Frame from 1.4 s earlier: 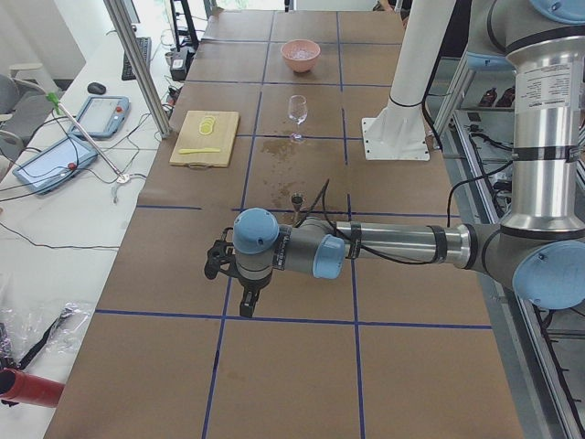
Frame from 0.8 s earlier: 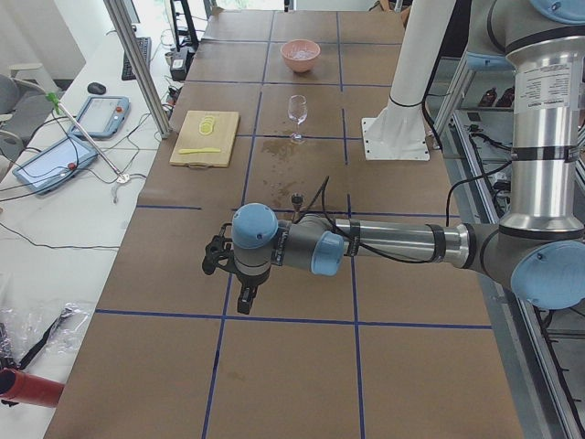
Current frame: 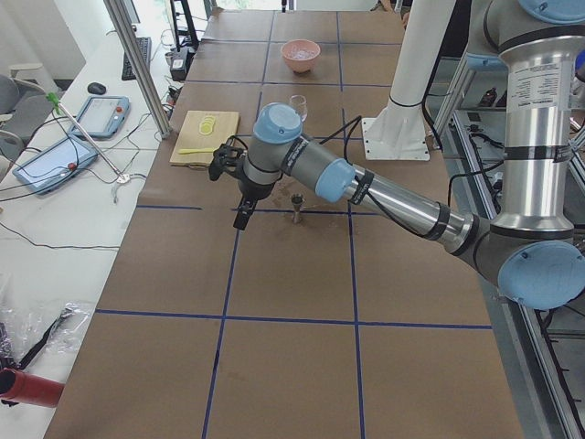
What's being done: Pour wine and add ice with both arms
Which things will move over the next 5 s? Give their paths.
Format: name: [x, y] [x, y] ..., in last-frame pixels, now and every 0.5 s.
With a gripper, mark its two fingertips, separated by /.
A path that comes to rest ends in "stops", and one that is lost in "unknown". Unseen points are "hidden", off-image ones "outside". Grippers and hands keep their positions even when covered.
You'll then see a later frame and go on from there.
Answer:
robot's left gripper: [239, 226]/[251, 199] [269, 199]/[275, 174] [293, 193]/[295, 169] [309, 191]/[308, 169] [317, 195]/[315, 174] [325, 200]/[321, 180] [316, 207]/[314, 188] [311, 211]/[310, 194] [305, 215]/[304, 198] [297, 216]/[295, 199] [294, 217]/[292, 200]

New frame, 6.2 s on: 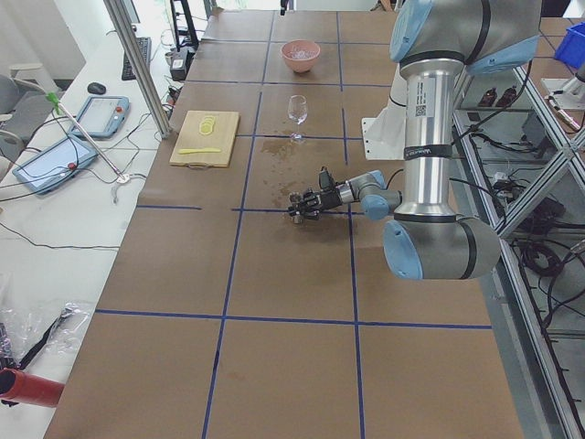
steel jigger: [296, 208] [296, 199] [294, 189] [289, 176] [285, 160] [282, 142] [278, 123] [281, 112] [287, 106] [294, 103] [297, 102]
robot's left gripper: [290, 214]/[289, 209] [289, 208]/[289, 203] [287, 195]/[286, 191] [282, 184]/[282, 179] [274, 169]/[275, 164] [268, 150]/[269, 146] [268, 128]/[269, 124] [271, 116]/[273, 113] [281, 110]/[283, 108] [289, 106]/[291, 104] [290, 105]/[292, 105]
robot's right gripper: [284, 16]/[286, 11] [284, 16]/[286, 11] [285, 17]/[287, 12] [289, 24]/[291, 17] [291, 29]/[292, 22] stops

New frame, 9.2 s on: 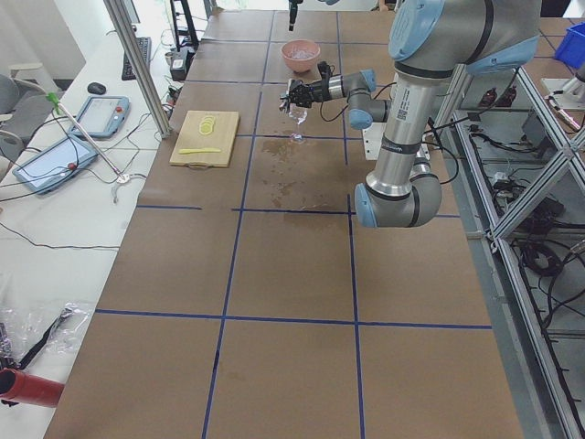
steel jigger: [288, 96] [288, 97] [289, 98] [288, 100] [288, 103] [287, 105] [286, 106] stops
robot's left gripper: [281, 98]/[283, 101] [282, 99]/[284, 100] [280, 101]/[282, 101] [281, 104]/[283, 102] [280, 108]/[282, 105] [279, 109]/[280, 107] [278, 111]/[280, 108] [278, 112]/[280, 109] stops
robot's right gripper: [292, 31]/[293, 25] [292, 31]/[292, 25] [291, 31]/[292, 24] [293, 37]/[293, 29] [299, 44]/[299, 36] [302, 50]/[301, 41] [303, 55]/[303, 46] [304, 58]/[303, 50] stops

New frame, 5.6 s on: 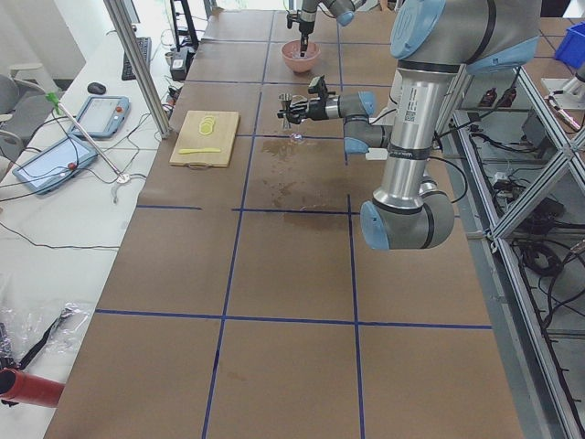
steel jigger: [286, 111] [287, 124] [287, 137] [288, 150] [289, 167] [290, 184] [291, 199] [293, 202] [296, 205] stops
robot's left gripper: [278, 116]/[280, 113] [278, 118]/[280, 115] [279, 133]/[280, 129] [279, 156]/[281, 152] [279, 178]/[279, 174] [278, 194]/[278, 190] [283, 204]/[284, 199] [288, 207]/[289, 203] [289, 210]/[290, 205] stops
robot's right gripper: [303, 57]/[303, 54] [301, 51]/[300, 48] [298, 44]/[298, 42] [296, 40]/[296, 38] [295, 37]/[295, 35] [294, 36]/[294, 34] [294, 35]/[294, 33] stops

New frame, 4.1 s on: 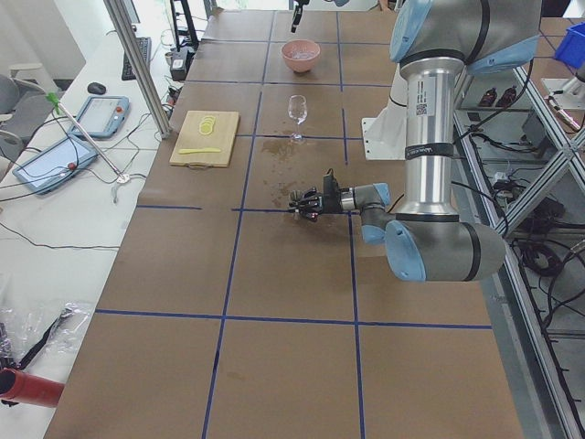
robot's left gripper: [289, 210]/[290, 205] [290, 212]/[291, 207] [291, 212]/[292, 206] [291, 214]/[293, 203] [294, 216]/[296, 197] [297, 219]/[300, 200] [303, 220]/[306, 201] [311, 218]/[315, 199] [324, 216]/[328, 197] [339, 207]/[343, 188] [347, 206]/[351, 188]
robot's right gripper: [294, 33]/[294, 31] [292, 32]/[292, 31] [292, 32]/[292, 30] [291, 32]/[290, 31] [288, 31]/[288, 30] [286, 31]/[286, 31] [287, 36]/[287, 37] [289, 42]/[289, 42] [290, 48]/[289, 49] [290, 60]/[290, 61] [296, 74]/[296, 74]

